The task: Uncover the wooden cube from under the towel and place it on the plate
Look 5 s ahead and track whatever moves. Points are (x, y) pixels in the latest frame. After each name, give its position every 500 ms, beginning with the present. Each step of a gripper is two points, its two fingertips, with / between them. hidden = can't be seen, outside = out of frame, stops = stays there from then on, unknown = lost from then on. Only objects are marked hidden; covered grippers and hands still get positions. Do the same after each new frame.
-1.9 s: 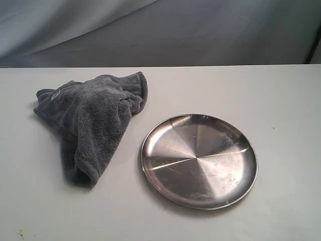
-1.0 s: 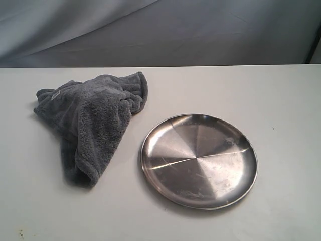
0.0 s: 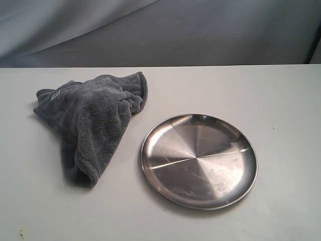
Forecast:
robot's left gripper: outside outside outside outside outside (69, 37)/(69, 37) (44, 19)/(44, 19) (50, 23)/(50, 23) (34, 27)/(35, 27) (62, 67)/(62, 67) (108, 55)/(108, 56)

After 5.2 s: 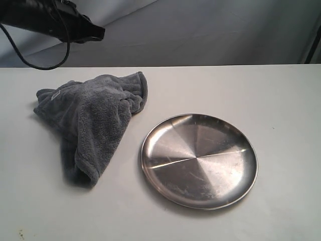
gray towel: (91, 118) (91, 118) (92, 119) (94, 120) (99, 116) (91, 97) (85, 69) (34, 59) (22, 90) (21, 141) (45, 155)
robot's left gripper: (101, 35)/(101, 35) (70, 62)/(73, 64) (70, 86)/(90, 98) (81, 103)/(102, 114) (96, 109)/(98, 110) (80, 75)/(82, 77) (74, 39)/(76, 40) (4, 17)/(6, 17) outside (1, 118)/(3, 119) (46, 152)/(47, 153)

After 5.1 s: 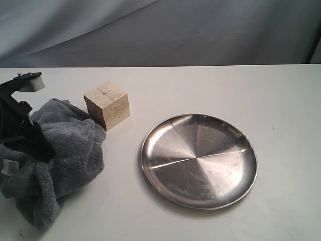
robot's left gripper: (48, 156)/(49, 157) (57, 162)/(72, 173) (42, 91)/(63, 103) (43, 46)/(53, 52) (75, 61)/(75, 61) (93, 60)/(111, 80) (83, 58)/(109, 83) (90, 65)/(113, 93) (91, 66)/(113, 93) (91, 70)/(115, 95) (98, 74)/(122, 97)

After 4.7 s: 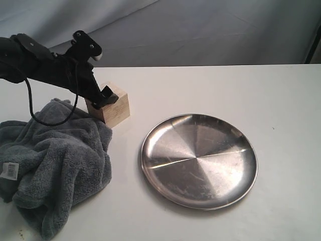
wooden cube: (107, 106) (109, 105) (109, 105) (109, 105) (110, 105) (112, 86) (142, 104) (170, 122) (196, 138) (198, 138) (196, 141)
robot's left gripper: (93, 75)/(116, 100) (100, 79)/(124, 100) (100, 85)/(127, 101) (100, 85)/(127, 101) (104, 92)/(128, 107) (107, 72)/(129, 87) (136, 80)/(146, 108) (200, 108)/(208, 146) (196, 118)/(211, 149) (196, 119)/(212, 150) (194, 123)/(212, 152)

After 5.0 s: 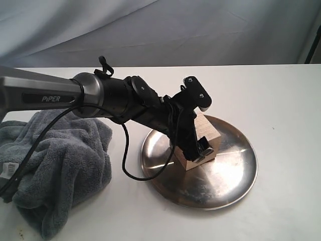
robot's left gripper: (194, 123)/(212, 152) (194, 120)/(216, 148) (199, 86)/(223, 117) (161, 15)/(192, 41) outside outside outside outside outside outside outside

